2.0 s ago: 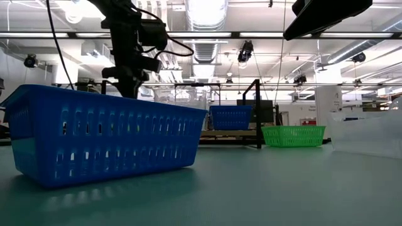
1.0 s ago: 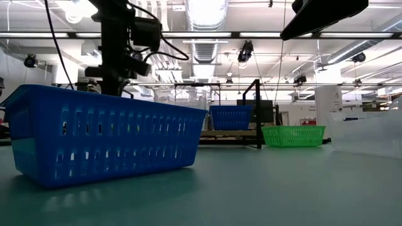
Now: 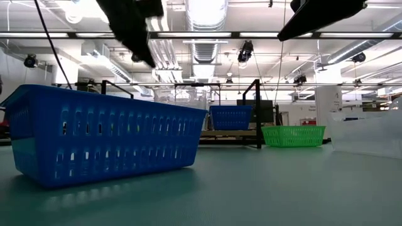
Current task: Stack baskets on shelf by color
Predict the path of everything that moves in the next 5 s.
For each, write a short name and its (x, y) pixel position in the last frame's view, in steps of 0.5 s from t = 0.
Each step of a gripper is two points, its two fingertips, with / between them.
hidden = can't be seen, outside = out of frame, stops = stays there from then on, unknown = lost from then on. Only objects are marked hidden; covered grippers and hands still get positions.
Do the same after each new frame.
green plastic basket: hidden hidden hidden hidden hidden hidden (361, 53) (196, 3) (153, 23) (144, 56) (140, 79)
robot's left gripper: (151, 66)/(151, 66) (169, 10)/(169, 10) (170, 16)/(170, 16) (170, 9)/(170, 9) (161, 9)/(161, 9) (161, 9)/(161, 9) outside outside outside stops
robot's right gripper: (280, 38)/(280, 38) (283, 31)/(281, 37) outside outside outside outside outside outside (163, 21)/(163, 21) (152, 56)/(153, 56) (148, 82)/(149, 82)

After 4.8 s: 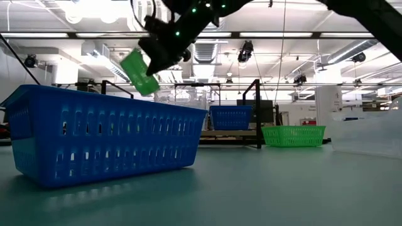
green plastic basket: (140, 73) (140, 87) (135, 99) hidden hidden hidden hidden hidden hidden hidden hidden
robot's left gripper: outside outside outside outside outside outside (126, 58)/(126, 58) (140, 84)/(140, 84) (142, 103)/(142, 103) (146, 105)/(146, 105) (150, 98)/(150, 98)
robot's right gripper: (148, 74)/(148, 74) (146, 86)/(147, 86) (142, 75)/(147, 74) (140, 90)/(140, 90) (149, 76)/(149, 76) (153, 64)/(153, 64) (237, 0)/(237, 0) outside outside outside outside

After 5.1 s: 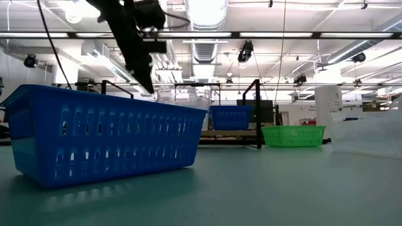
blue plastic basket: (104, 134) (104, 134) (104, 134) (104, 134) (104, 134) (104, 134) (109, 122) (114, 130) (91, 122) (139, 50) (180, 14)
robot's left gripper: (150, 92)/(150, 92) (149, 55)/(149, 55) (159, 14)/(159, 14) (159, 17)/(159, 17) (146, 17)/(146, 17) (139, 9)/(139, 9) (130, 4)/(130, 4) stops
robot's right gripper: outside (314, 19)/(313, 20) outside outside outside/(110, 14) (28, 64)/(57, 79) (10, 91)/(46, 104) (9, 133)/(46, 138) (51, 133)/(53, 133) (144, 36)/(144, 36) outside

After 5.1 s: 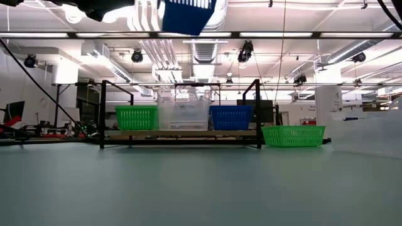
blue plastic basket: (187, 9) (207, 41) (228, 66) (231, 91) (231, 100) (231, 102) (231, 107) (231, 115) stops
robot's left gripper: (132, 3)/(132, 3) (132, 2)/(132, 2) (132, 2)/(132, 2) (132, 0)/(132, 0) (133, 0)/(133, 0) outside outside (133, 1)/(133, 1) (137, 8)/(137, 8) (145, 10)/(145, 10) (145, 9)/(145, 9)
robot's right gripper: outside (207, 31)/(207, 31) (224, 58)/(224, 58) (228, 85)/(228, 85) (227, 97)/(227, 97) (230, 92)/(230, 92) (227, 90)/(227, 90) (229, 80)/(229, 80) (244, 58)/(244, 58) (399, 59)/(385, 66) outside

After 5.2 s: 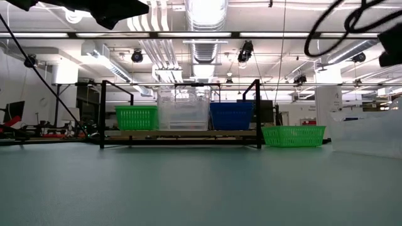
clear plastic bin: (371, 132) (369, 116) (297, 89) (225, 62) (194, 59) (189, 73) (184, 85) (183, 92) (182, 99) stops
robot's left gripper: (145, 10)/(145, 10) (146, 11)/(146, 11) (146, 11)/(146, 11) (146, 10)/(146, 10) (147, 5)/(147, 5) (147, 5)/(147, 5) (147, 5)/(147, 5) outside outside outside (160, 15)/(160, 15)
robot's right gripper: outside outside outside (200, 16)/(200, 16) (182, 50)/(182, 50) (178, 70)/(178, 70) (179, 56)/(181, 54) (161, 35)/(161, 35) (165, 66)/(165, 66) (184, 2)/(184, 2) (205, 26)/(205, 26)

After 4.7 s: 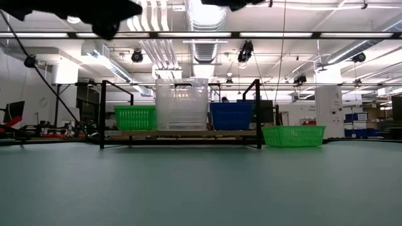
green plastic basket: (293, 136) (293, 136) (293, 136) (293, 136) (293, 136) (293, 136) (293, 136) (293, 136) (293, 136) (293, 136) (303, 134)
robot's left gripper: (138, 9)/(138, 9) (173, 19)/(173, 19) (179, 22)/(179, 22) (182, 5)/(182, 5) outside (136, 11)/(136, 11) (141, 12)/(141, 12) (139, 4)/(139, 4) stops
robot's right gripper: (198, 2)/(198, 2) (210, 38)/(209, 38) (210, 47)/(210, 47) (218, 22)/(218, 22) (252, 34)/(252, 34) (275, 41)/(275, 41) (273, 38)/(273, 38) (282, 71)/(282, 71) (280, 96)/(281, 96) (278, 117)/(282, 116) (280, 138)/(280, 135)

